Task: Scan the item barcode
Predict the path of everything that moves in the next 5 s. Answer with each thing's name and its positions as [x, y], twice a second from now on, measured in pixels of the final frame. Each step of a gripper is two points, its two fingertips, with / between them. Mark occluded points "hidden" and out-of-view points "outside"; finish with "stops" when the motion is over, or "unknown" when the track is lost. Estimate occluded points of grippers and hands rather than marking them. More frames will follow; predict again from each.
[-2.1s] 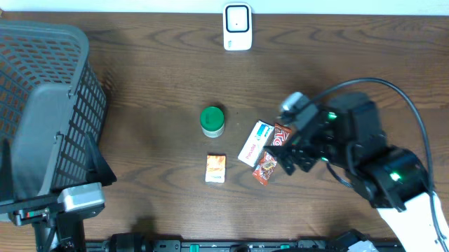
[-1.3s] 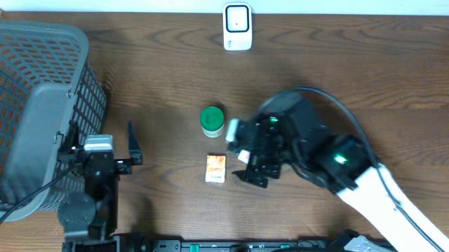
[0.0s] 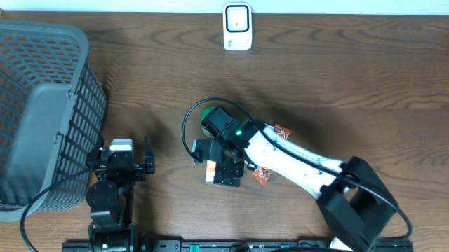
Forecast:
small orange and white packet: [215, 169] [215, 169] hidden hidden hidden hidden [205, 172] [208, 178] [224, 164] [240, 149] [249, 138]
robot's right gripper: [221, 182]/[225, 150] [214, 185]/[217, 153] [213, 182]/[216, 156] [212, 182]/[216, 155] [213, 180]/[217, 161] [210, 176]/[219, 164] [197, 174]/[209, 168] [200, 186]/[212, 185] [216, 162]/[229, 169] [233, 144]/[244, 155] [242, 136]/[252, 148]

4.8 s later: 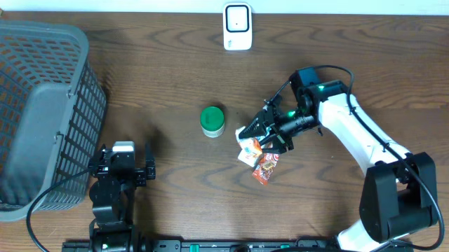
small orange and white packet: [249, 141] [250, 134] [241, 89] [250, 49] [247, 15] hidden hidden hidden [432, 128] [431, 147] [430, 162]
robot's left gripper: [106, 146]/[144, 145] [106, 146]/[144, 145] [106, 146]/[144, 145] [106, 146]/[144, 145] [112, 160]/[149, 160] [113, 164]/[150, 165] stops
robot's right gripper: [241, 137]/[251, 149] [241, 132]/[251, 142] [236, 86]/[243, 88] [245, 38]/[257, 36] [238, 15]/[250, 14] [227, 15]/[239, 13] [239, 21]/[253, 17] [339, 48]/[359, 45] [430, 122]/outside [436, 121]/outside [343, 77]/[376, 89]

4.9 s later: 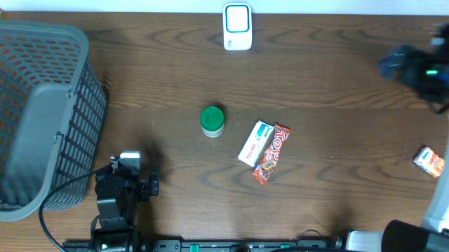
red candy bar: [272, 154] [272, 154] [272, 154] [272, 154] [273, 154] [273, 153] [274, 152] [274, 152] hidden [243, 146] [251, 144]
robot's right gripper: [373, 64]/[409, 81] [270, 142]/[306, 146] [251, 176]/[283, 167] [251, 179]/[276, 168] [252, 181]/[274, 166] [254, 176]/[274, 162] [257, 172]/[270, 163] [270, 171]/[270, 171] [245, 162]/[245, 162] [247, 149]/[247, 149] [266, 152]/[267, 152]

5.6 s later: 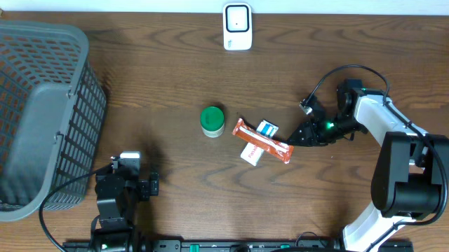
red candy bar: [262, 141] [262, 141] [262, 141] [262, 141] [262, 141] [262, 142] [261, 145] [264, 153] [266, 118] [260, 44] [257, 16]
robot's right gripper: [289, 142]/[295, 142] [283, 127]/[295, 122] [258, 141]/[269, 129] [261, 141]/[270, 131] [258, 146]/[265, 138] [262, 146]/[264, 144] [260, 150]/[260, 150] [268, 160]/[268, 160] [269, 128]/[269, 128] [272, 53]/[272, 53] [261, 15]/[261, 15]

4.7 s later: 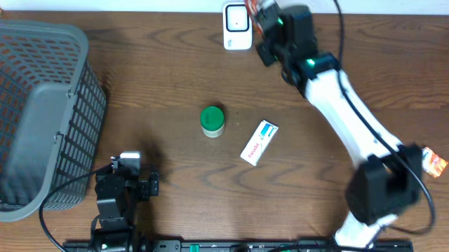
red candy bar: [257, 14] [257, 17] [252, 27] [261, 26] [297, 34] [401, 106] [431, 135] [414, 135] stops
robot's right gripper: [263, 29]/[263, 29] [259, 22]/[259, 22] [254, 33]/[254, 33] [258, 35]/[258, 35] [318, 9]/[318, 9] [447, 93]/[447, 93] [439, 141]/[448, 146] [376, 90]/[406, 105] [277, 101]/[305, 95] [251, 143]/[281, 155] [242, 142]/[267, 159]

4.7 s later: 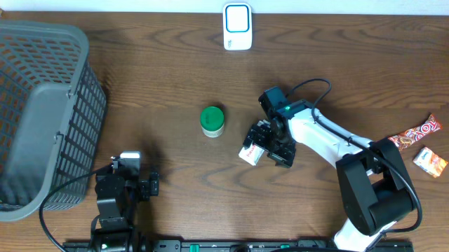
white Panadol box: [257, 143] [261, 143] [264, 143] [262, 142] [258, 125] [258, 125] [258, 125] [258, 125] [258, 125] [257, 126] [255, 127]
robot's right gripper: [246, 147]/[274, 163] [247, 145]/[265, 156] [253, 145]/[267, 154] [247, 120]/[255, 149] [248, 77]/[266, 103] [250, 134]/[271, 108] [249, 128]/[262, 102] [252, 136]/[263, 112] [255, 134]/[263, 115] [254, 133]/[259, 119] [251, 134]/[257, 120]

